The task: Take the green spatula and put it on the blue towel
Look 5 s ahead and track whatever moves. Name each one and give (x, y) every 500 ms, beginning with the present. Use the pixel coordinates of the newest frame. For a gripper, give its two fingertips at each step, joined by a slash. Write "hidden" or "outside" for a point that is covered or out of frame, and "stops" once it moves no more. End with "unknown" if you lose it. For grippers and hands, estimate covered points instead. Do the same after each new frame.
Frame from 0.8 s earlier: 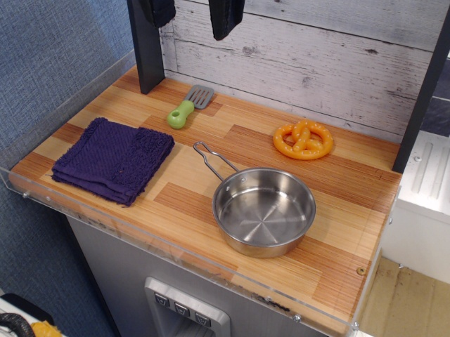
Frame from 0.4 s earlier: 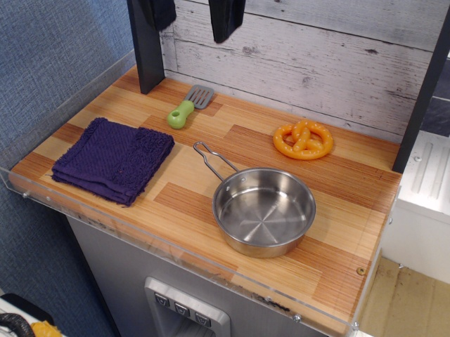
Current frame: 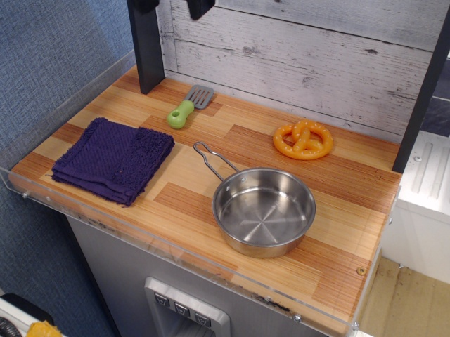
green-handled gray spatula: (190, 106) (190, 106) (190, 106) (190, 106) (190, 106) (190, 106) (190, 106) (190, 107) (178, 70) (145, 42) (102, 49)
black robot gripper: (144, 11)/(197, 18) (107, 6)/(154, 11) (120, 35)/(164, 41) (135, 59)/(178, 64) (155, 81)/(196, 86) (169, 105)/(208, 112) (164, 117)/(197, 124) (165, 124)/(188, 129) (154, 91)/(177, 94) (117, 68)/(144, 70) (70, 78)/(99, 80)

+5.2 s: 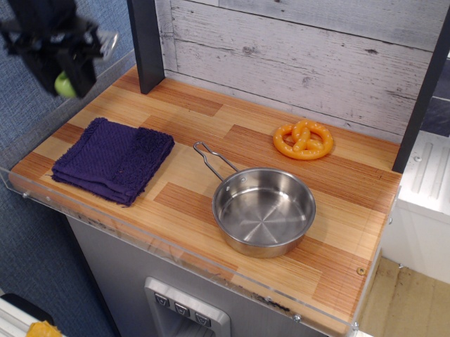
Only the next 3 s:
green-handled gray spatula: (86, 64) (95, 102) (111, 124) (118, 137) (122, 148) stops
black robot gripper: (53, 94)/(82, 96) (66, 128)/(91, 131) (80, 148)/(106, 151) (79, 140)/(114, 142) (72, 117)/(122, 118) (95, 82)/(144, 85) (119, 46)/(166, 52)

